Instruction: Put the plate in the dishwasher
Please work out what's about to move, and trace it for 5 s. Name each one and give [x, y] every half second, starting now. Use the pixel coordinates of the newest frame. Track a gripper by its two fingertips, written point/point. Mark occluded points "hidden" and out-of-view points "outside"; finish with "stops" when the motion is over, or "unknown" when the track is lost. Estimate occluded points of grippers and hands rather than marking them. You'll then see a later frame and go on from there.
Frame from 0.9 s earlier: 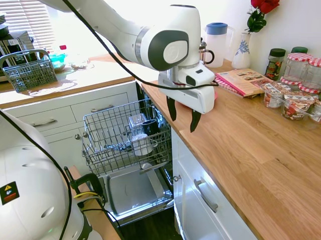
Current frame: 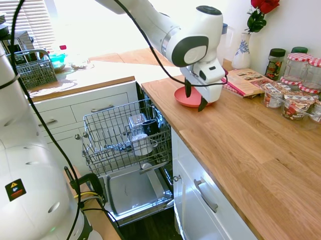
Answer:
red plate: [195, 96] [195, 96] [195, 96] [194, 96] [192, 94] [190, 93] [170, 77] [132, 72] [113, 83] [116, 100] [116, 113]
robot gripper with black fingers: [188, 97]/[199, 112] [199, 93]/[208, 108] [198, 95]/[207, 108] [200, 98]/[206, 107] [200, 97]/[204, 104] [201, 97]/[202, 101] [182, 77]/[183, 79] [141, 65]/[141, 67] [118, 73]/[117, 75] [116, 87]/[115, 89] [114, 100]/[113, 102]

